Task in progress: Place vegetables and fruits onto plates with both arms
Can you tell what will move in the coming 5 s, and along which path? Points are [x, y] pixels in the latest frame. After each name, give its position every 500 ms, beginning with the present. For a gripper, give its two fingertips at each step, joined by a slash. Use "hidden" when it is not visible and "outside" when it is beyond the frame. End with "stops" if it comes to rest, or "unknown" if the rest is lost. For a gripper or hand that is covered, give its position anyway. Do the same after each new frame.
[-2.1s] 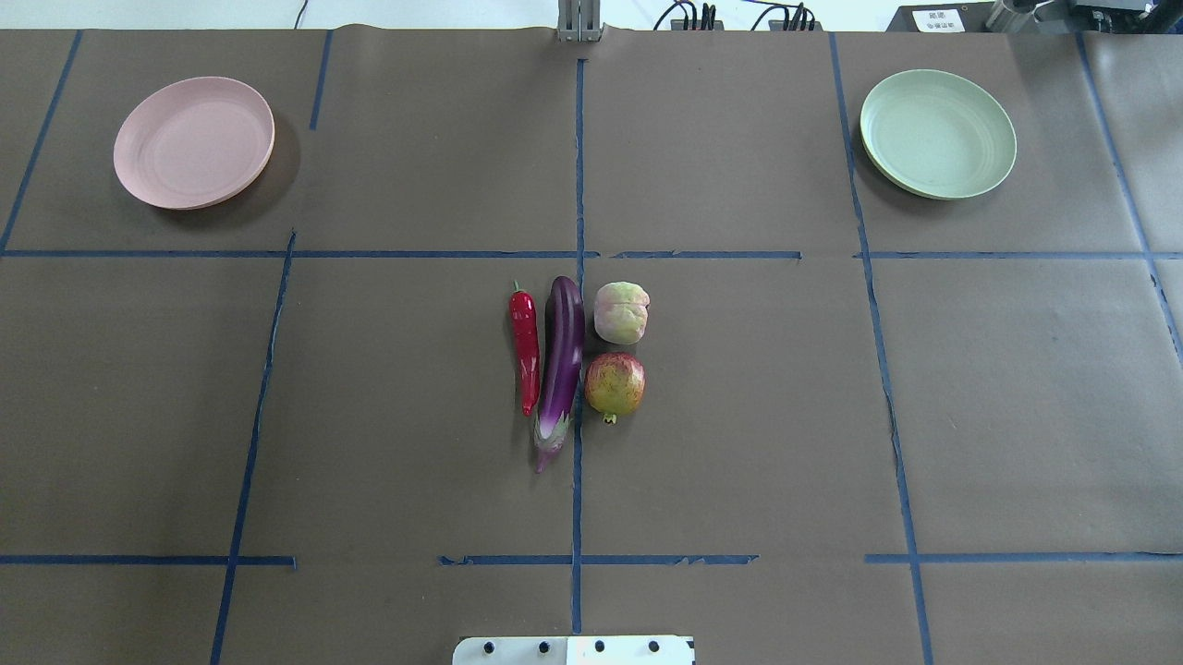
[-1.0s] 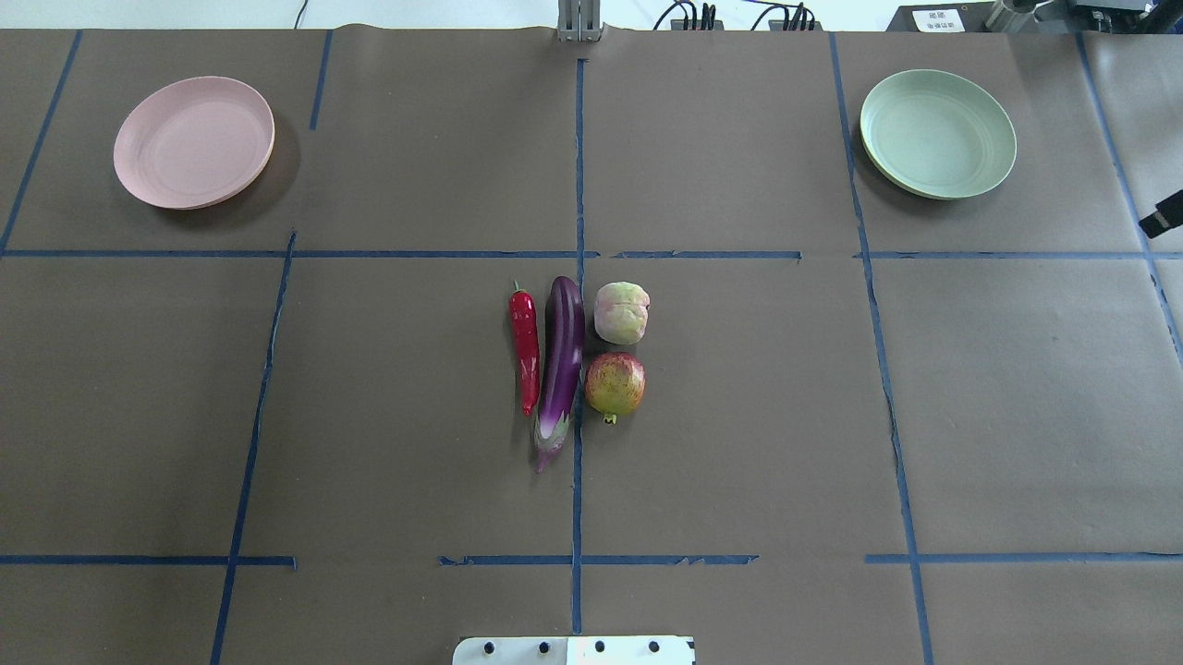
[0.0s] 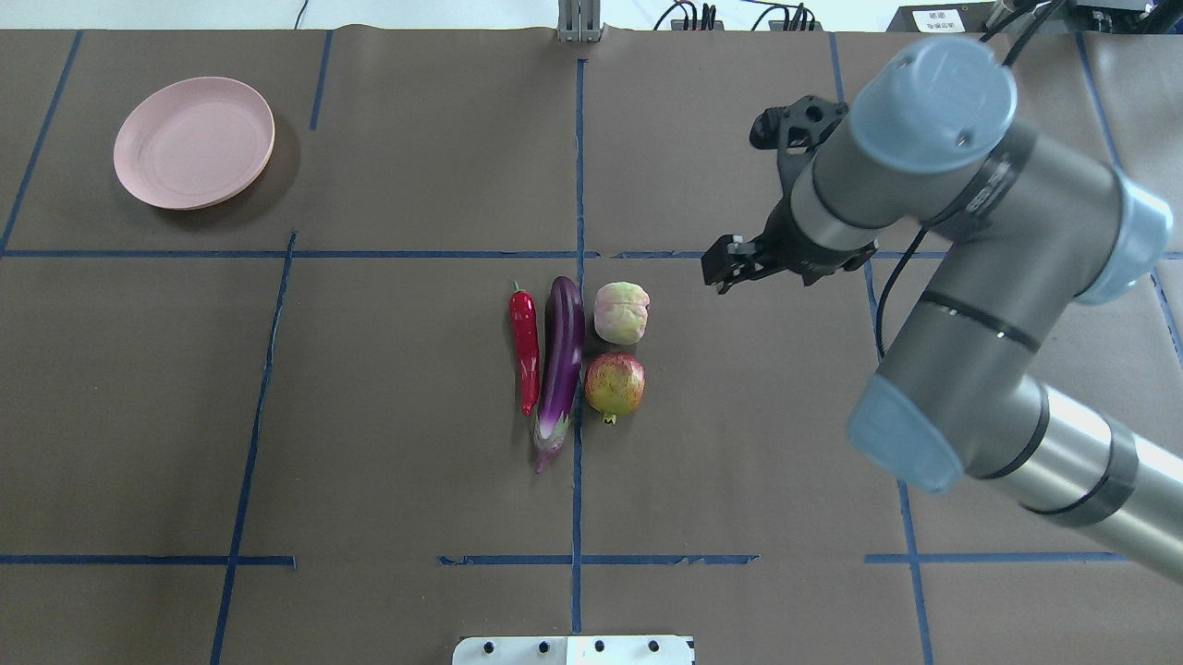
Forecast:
red-green pomegranate: [614, 384] [614, 384] [614, 384] [614, 384] [614, 381] [649, 300] [788, 166] [916, 107] [962, 137] [973, 152] [974, 160]
robot's right gripper: [721, 287]/[799, 279] [614, 358]/[690, 354] [582, 362]/[654, 358] [577, 376]/[646, 371] [585, 381]/[643, 376] [615, 294]/[678, 290] [756, 161]/[818, 148] [894, 109]/[944, 92] [935, 143]/[978, 125] [947, 159]/[994, 140] [922, 126]/[980, 112]

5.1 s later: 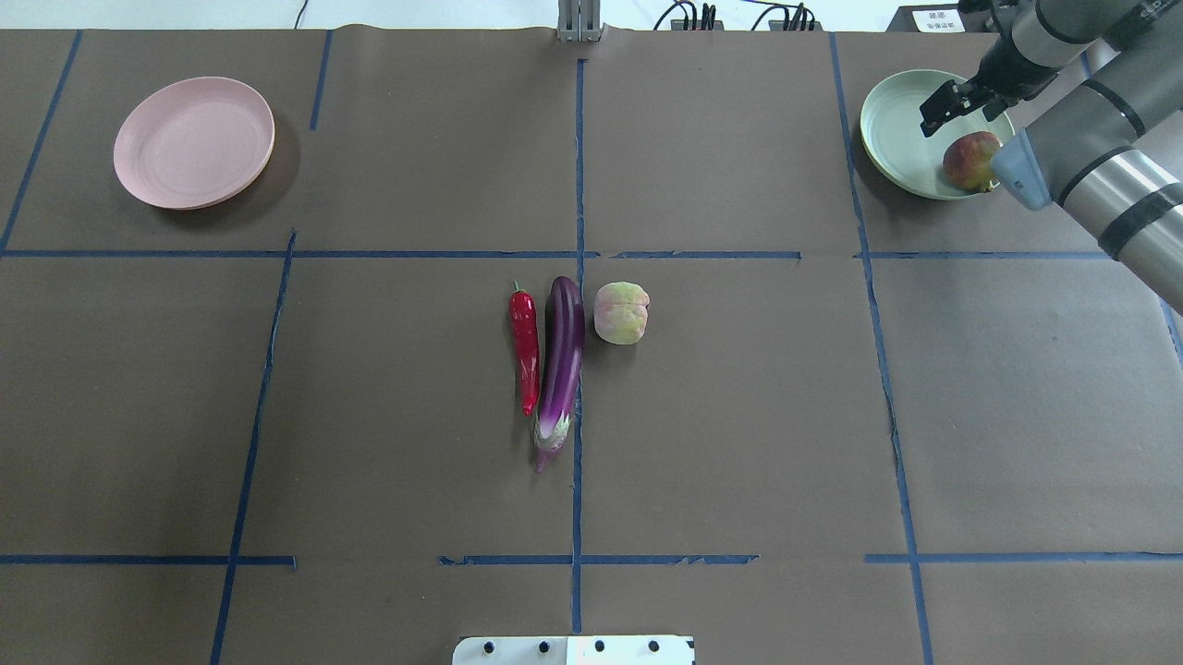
red chili pepper: [525, 347] [525, 347] [525, 347] [525, 347] [525, 347] [525, 347] [526, 348] [523, 346] [469, 273] [384, 178] [306, 167]
robot's left gripper: outside outside [30, 169]/[106, 176] [293, 269]/[368, 267] [428, 316]/[496, 304] [474, 325]/[530, 312] [483, 330]/[533, 318] [500, 332]/[526, 326] [463, 252]/[484, 248] [290, 112]/[311, 106] [147, 80]/[169, 78]
robot's right gripper: [925, 120]/[984, 108] [1024, 100]/[1085, 89] [1178, 175]/outside outside outside stops

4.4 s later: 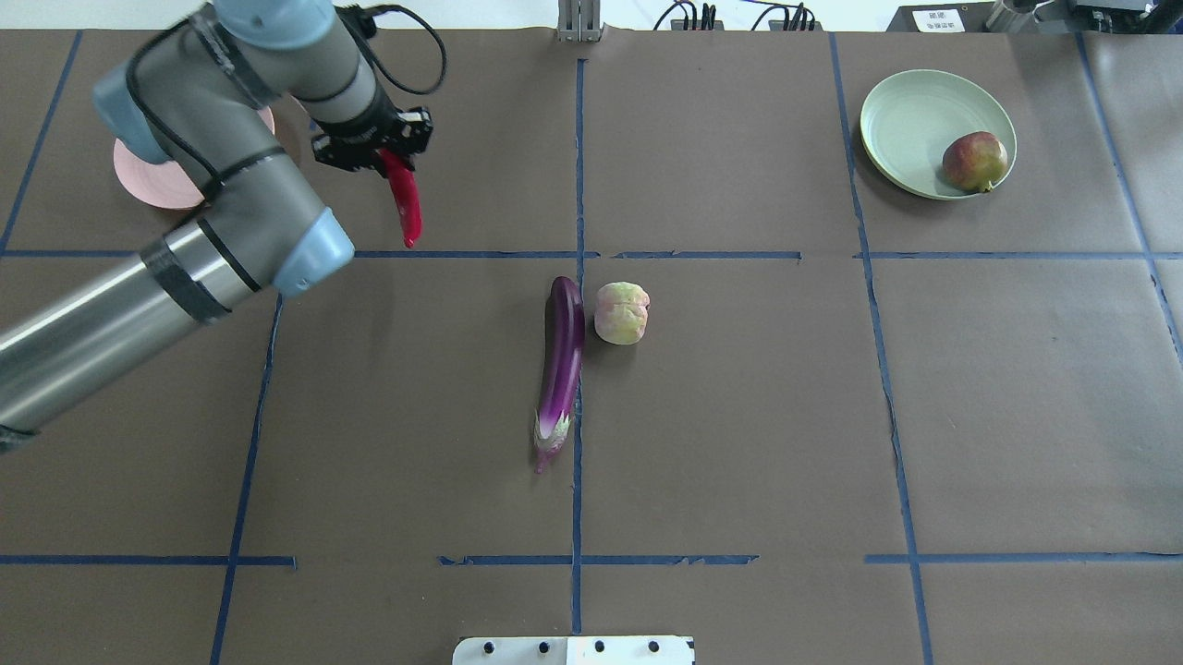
red chili pepper: [401, 181] [324, 170] [247, 159] [169, 148] stops
robot's left gripper: [336, 138]/[357, 132] [159, 76]/[181, 73] [157, 112]/[180, 111] [134, 134]/[187, 131] [66, 108]/[125, 103] [12, 103]/[72, 102] [6, 106]/[66, 105] [4, 110]/[64, 108] stops
robot's right gripper: outside outside outside outside [1144, 195]/outside [972, 191]/[1035, 174] [751, 253]/[820, 241] [616, 297]/[686, 291] [597, 309]/[665, 301] [591, 320]/[657, 310] [588, 331]/[647, 321]

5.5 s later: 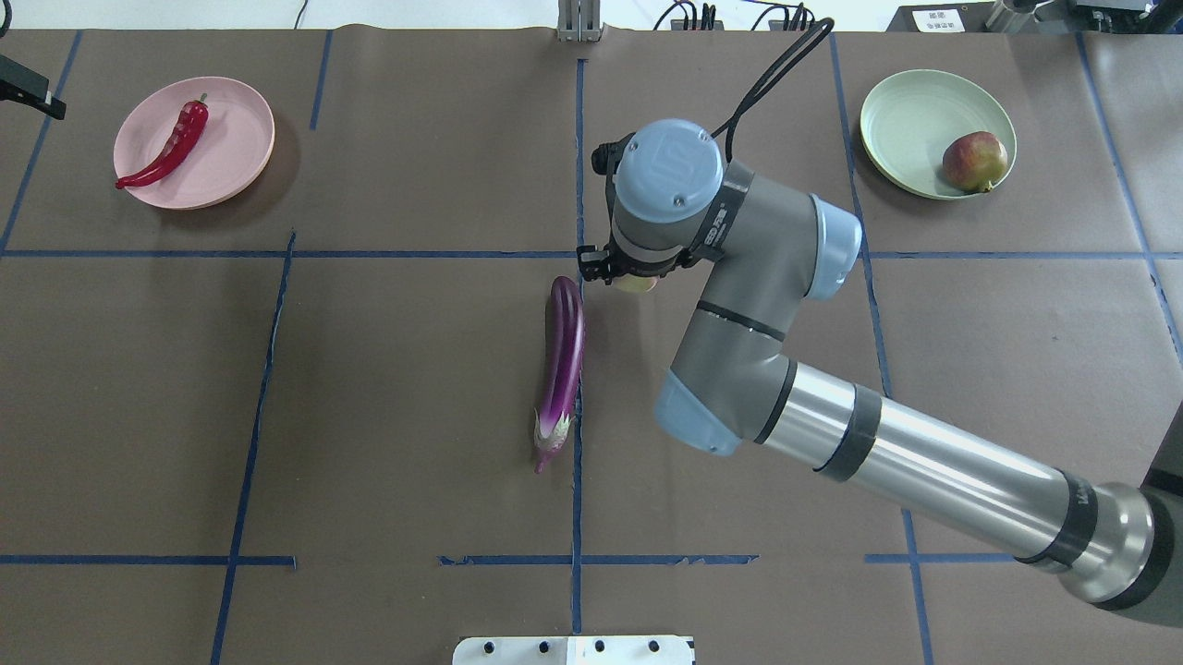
pale green-pink peach: [636, 262] [749, 149] [868, 97] [904, 108] [924, 127] stops
robot's left gripper: outside/[58, 112] outside/[58, 113] outside/[60, 114] outside/[62, 113] [15, 114]/[76, 115] [103, 115]/[160, 119] [207, 135]/[266, 129] [346, 210]/[415, 208] [486, 304]/[556, 303] [540, 350]/[603, 351] [547, 353]/[592, 354]
robot's right gripper: [611, 276]/[659, 269] [719, 161]/[765, 149] [847, 116]/[887, 97] [902, 132]/[940, 114] [903, 126]/[959, 109] [974, 65]/[1038, 55] [1136, 116]/outside outside outside stops

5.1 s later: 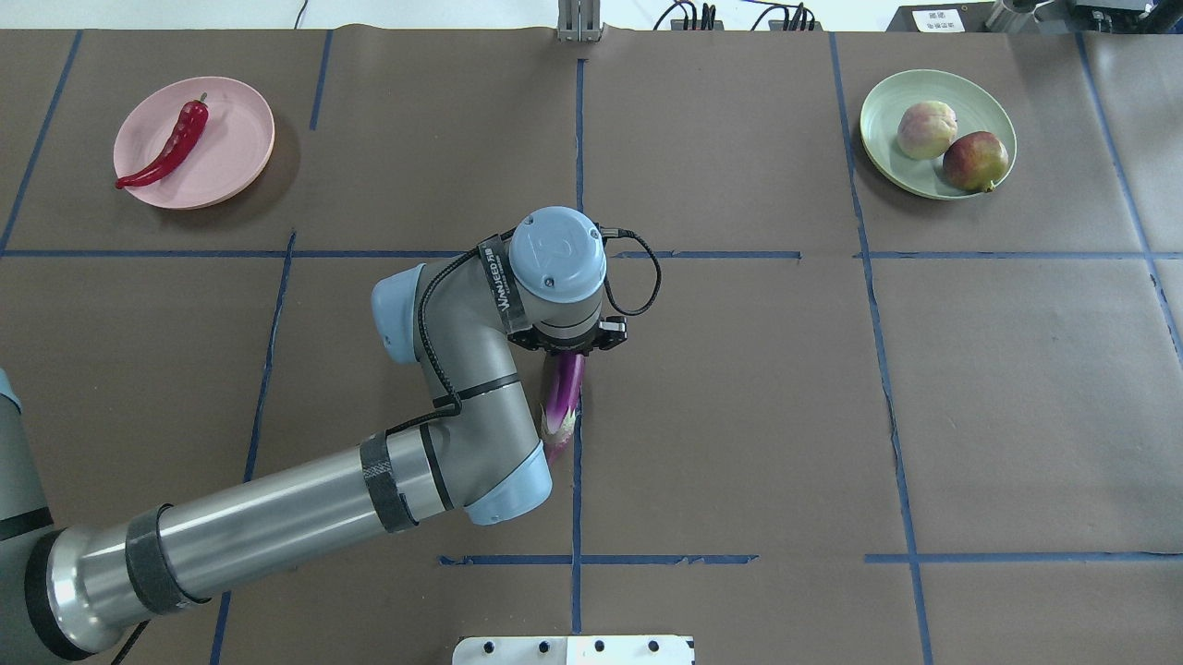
purple eggplant: [564, 366] [459, 232] [310, 117] [252, 124] [195, 130] [199, 142] stops
robot's left gripper: [550, 349]/[587, 349] [477, 241]/[505, 236] [287, 100]/[315, 95] [180, 85]/[205, 88] [186, 119]/[207, 127] [176, 128]/[215, 141] [70, 93]/[135, 107] outside outside outside outside

